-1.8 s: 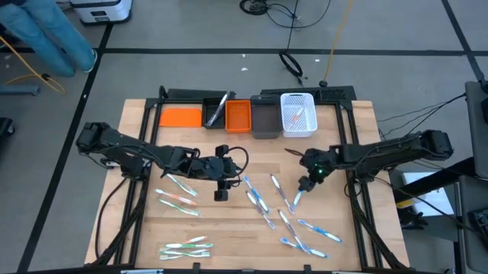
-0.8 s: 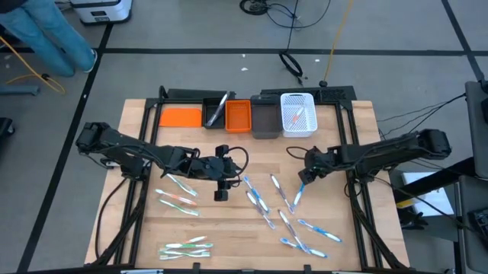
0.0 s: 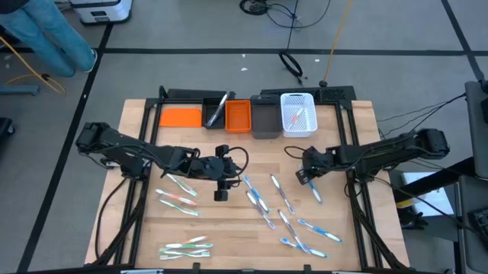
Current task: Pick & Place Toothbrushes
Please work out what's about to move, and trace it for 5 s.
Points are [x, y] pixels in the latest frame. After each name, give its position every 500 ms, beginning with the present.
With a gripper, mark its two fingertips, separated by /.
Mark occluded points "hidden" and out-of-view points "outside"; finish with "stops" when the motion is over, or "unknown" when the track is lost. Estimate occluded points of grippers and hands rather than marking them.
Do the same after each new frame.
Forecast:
blue and white toothbrush: [312, 186] [297, 181] [277, 168] [273, 155] [271, 152] [271, 153] [270, 153] [270, 154] [265, 149] [256, 134] [246, 119]
robot's left gripper: [242, 170]/[242, 180] [242, 170]/[242, 180] [244, 170]/[244, 180] [253, 163]/[253, 173] [258, 154]/[260, 165] [267, 154]/[268, 163] [273, 154]/[274, 160] [273, 157]/[273, 158] [272, 158]/[272, 158] [258, 146]/[258, 146] [245, 124]/[245, 124]
robot's right gripper: [303, 174]/[303, 174] [290, 170]/[290, 170] [274, 158]/[274, 158] [276, 146]/[276, 146] [275, 143]/[275, 143] [274, 146]/[274, 146] [274, 146]/[274, 146] [273, 147]/[273, 147] [273, 151]/[272, 148] [272, 156]/[271, 147] [272, 164]/[271, 155]

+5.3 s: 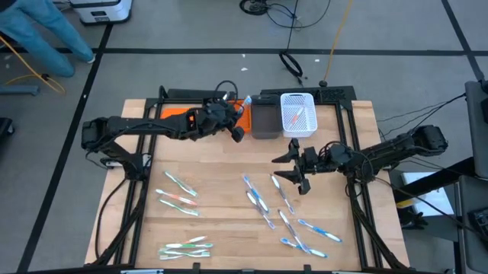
blue and white toothbrush: [240, 110] [234, 105] [232, 104] [236, 108] [238, 109] stops
robot's left gripper: [241, 113]/[241, 113] [232, 105]/[232, 105] [235, 106]/[236, 106] [238, 111]/[238, 111] [237, 111]/[239, 112] [236, 110]/[238, 111] [236, 110]/[242, 114] [223, 139]/[226, 146] [197, 171]/[198, 180] [189, 183]/[190, 192] [177, 181]/[177, 190]

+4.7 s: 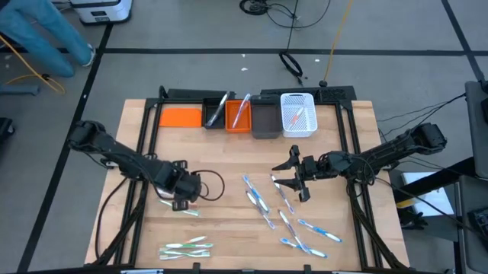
green and white toothbrush: hidden hidden hidden [182, 183] [193, 181] [216, 177] [237, 168] [243, 163] [249, 158] stops
robot's left gripper: [185, 183]/[185, 192] [174, 178]/[174, 187] [176, 179]/[176, 186] [176, 184]/[176, 184] [187, 182]/[187, 182] [215, 177]/[215, 178] [238, 168]/[238, 169] [248, 163]/[248, 164] stops
robot's right gripper: [274, 181]/[272, 170] [274, 181]/[272, 170] [274, 181]/[272, 170] [274, 181]/[272, 170] [274, 181]/[272, 170] [274, 181]/[272, 171] [273, 181]/[271, 170] [273, 172]/[272, 161] [260, 166]/[260, 155] [250, 162]/[251, 152] [247, 160]/[248, 149]

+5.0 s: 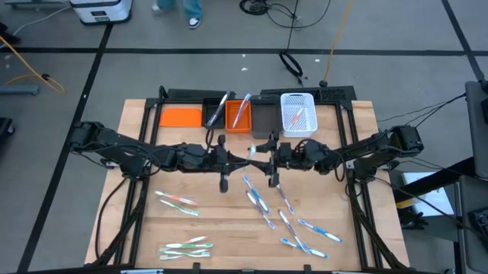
green and white toothbrush: [249, 158] [249, 157] [249, 156] [253, 139] [258, 123] [262, 109] [267, 100] [264, 105] [261, 109] [260, 111] [264, 117]
robot's left gripper: [249, 163]/[249, 163] [249, 162]/[249, 163] [249, 158]/[249, 164] [246, 153]/[248, 165] [241, 150]/[245, 162] stops
robot's right gripper: [247, 160]/[248, 149] [247, 158]/[247, 157] [247, 158]/[247, 157] [247, 144]/[247, 144] [250, 126]/[250, 125] [263, 103]/[263, 103] [265, 98]/[265, 98] [261, 104]/[262, 104] [259, 108]/[261, 107] [258, 109]/[264, 106] [260, 108]/[266, 105]

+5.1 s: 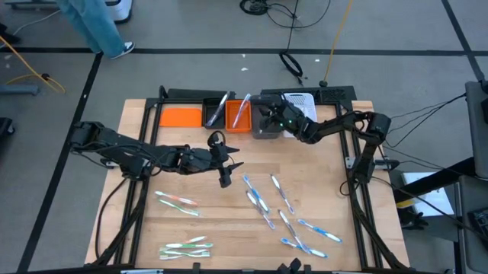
purple and white toothbrush: [282, 193] [282, 193] [282, 193] [282, 193] [282, 193] [282, 193] [282, 193] [282, 190] [263, 183] [257, 172] [253, 164]
robot's right gripper: [260, 108]/[266, 105] [257, 127]/[262, 122] [261, 163]/[264, 156] [274, 185]/[277, 179] [278, 194]/[282, 188] [280, 195]/[284, 189] [282, 193]/[285, 189] [281, 190]/[281, 190] [262, 183]/[262, 182] [256, 171]/[256, 171] [251, 161]/[252, 161]

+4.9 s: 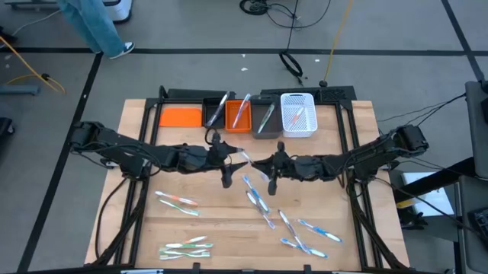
purple and white toothbrush: [254, 165] [251, 159] [251, 161] [249, 159] [232, 146] [218, 124] [211, 115] [204, 109] [208, 112] [212, 114] [213, 114]
robot's left gripper: [245, 151]/[248, 163] [249, 151]/[251, 162] [250, 156]/[250, 158] [249, 156]/[249, 157] [239, 145]/[240, 145] [224, 118]/[224, 118] [215, 103]/[215, 104] [208, 101]/[209, 101] [210, 103]/[210, 104] [218, 102]/[218, 103] [217, 102]/[219, 102]
robot's right gripper: [252, 163]/[252, 163] [251, 159]/[251, 158] [251, 159]/[251, 159] [251, 162]/[252, 156] [252, 161]/[254, 153] stops

